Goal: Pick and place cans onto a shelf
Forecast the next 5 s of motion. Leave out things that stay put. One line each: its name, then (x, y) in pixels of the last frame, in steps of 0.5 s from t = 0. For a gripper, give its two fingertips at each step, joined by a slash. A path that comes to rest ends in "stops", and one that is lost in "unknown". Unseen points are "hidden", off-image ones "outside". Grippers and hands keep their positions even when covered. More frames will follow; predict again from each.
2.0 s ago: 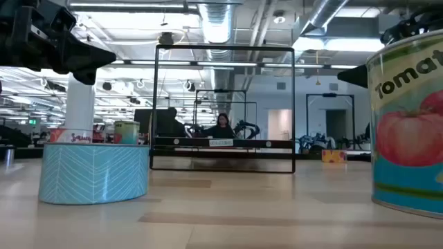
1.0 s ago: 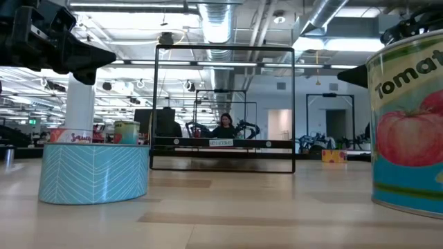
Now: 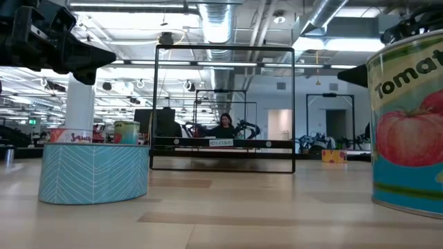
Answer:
peas can: hidden hidden hidden hidden hidden hidden hidden hidden hidden (298, 102) (257, 111)
robot's right gripper: (338, 77)/(337, 78) (338, 58)/(337, 61) (339, 44)/(339, 44) (354, 79)/(354, 80) (388, 109)/(387, 108) (392, 115)/(392, 113) (388, 107)/(389, 105) (391, 124)/(391, 121) (363, 111)/(363, 111) (298, 77)/(298, 77) (258, 91)/(258, 91)

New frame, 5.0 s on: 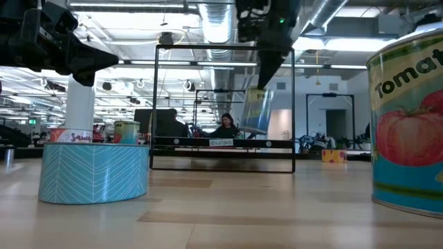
peas can: (257, 111) (249, 115) (248, 115) stops
small orange patterned tin: (334, 156) (334, 156) (334, 156) (334, 156) (334, 156) (334, 156) (334, 156) (334, 156) (334, 156) (330, 154) (322, 148)
robot's right gripper: (258, 91)/(258, 91) (251, 95)/(251, 95) (250, 93)/(250, 94) (250, 94)/(250, 94) (249, 93)/(249, 93) (250, 90)/(249, 91) (278, 78)/(278, 78) (303, 108)/(304, 108) (328, 141)/(331, 141) (323, 153)/(331, 150) (318, 151)/(319, 151)

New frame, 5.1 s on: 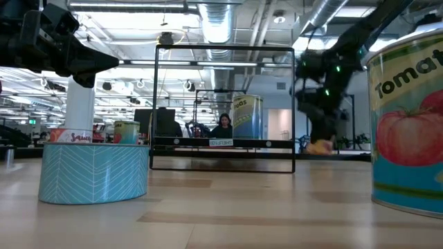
small orange patterned tin: (320, 147) (267, 109) hidden hidden hidden hidden hidden hidden hidden hidden hidden
robot's right gripper: (309, 142)/(310, 142) (262, 101)/(262, 101) (245, 114)/(245, 114) (241, 127)/(241, 127) (243, 130)/(242, 130) (250, 117)/(249, 116) (245, 77)/(245, 77) (243, 99)/(243, 99) (246, 100)/(246, 100) (246, 62)/(246, 63) (273, 65)/(273, 65)

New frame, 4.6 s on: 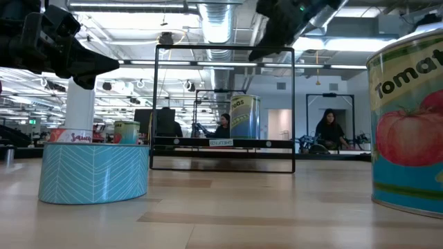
red and white sauce can: (71, 147) (71, 147) (71, 147) (71, 147) (71, 147) (71, 147) (71, 147) (131, 107) (191, 81) (229, 105) (238, 118)
robot's left gripper: (118, 66)/(118, 66) (117, 64)/(117, 64) (118, 65)/(118, 65) (110, 82)/(110, 82) (93, 103)/(94, 101) (85, 118)/(86, 117) (77, 138)/(76, 141) (120, 98)/(120, 98) (202, 71)/(202, 71) (238, 103)/(238, 103) (243, 114)/(243, 114)
robot's right gripper: (250, 59)/(250, 59) (280, 61)/(280, 61) (300, 70)/(300, 71) (304, 76)/(304, 76) (304, 84)/(304, 84) (304, 82)/(304, 82) (305, 85)/(305, 85) (305, 86)/(305, 86) stops

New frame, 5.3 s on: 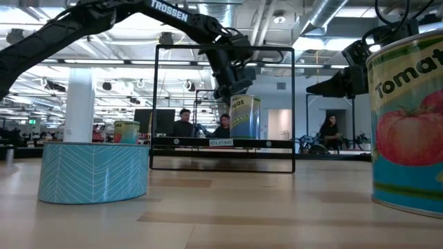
robot's left gripper: (242, 118)/(242, 118) (241, 120)/(241, 120) (241, 125)/(241, 125) (242, 124)/(242, 124) (241, 124)/(243, 124) (242, 111)/(244, 110) (246, 103)/(246, 103) (246, 97)/(246, 97) (224, 83)/(224, 83) (189, 78)/(189, 78) (169, 76)/(169, 76)
robot's right gripper: (306, 89)/(306, 89) (306, 89)/(306, 89) (306, 89)/(306, 89) (306, 89)/(306, 89) (306, 89)/(306, 89) (306, 89)/(306, 89) (306, 89)/(306, 89) (306, 89)/(306, 89) (306, 88)/(306, 88) (295, 80)/(295, 80) (344, 57)/(344, 57)

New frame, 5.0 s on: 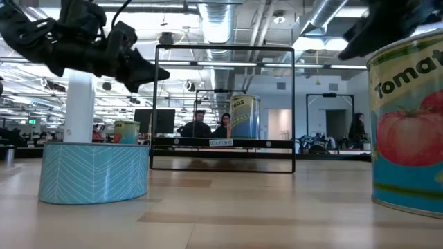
tomatoes can: (429, 124) (429, 124) (429, 124) (429, 124) (421, 124) (399, 126) (287, 0) (281, 21) (276, 42) (274, 75) (272, 101)
robot's right gripper: (344, 57)/(344, 57) (430, 15)/(423, 18) outside outside outside outside outside outside (283, 15)/(283, 15) (294, 59)/(294, 59) (281, 84)/(281, 84)

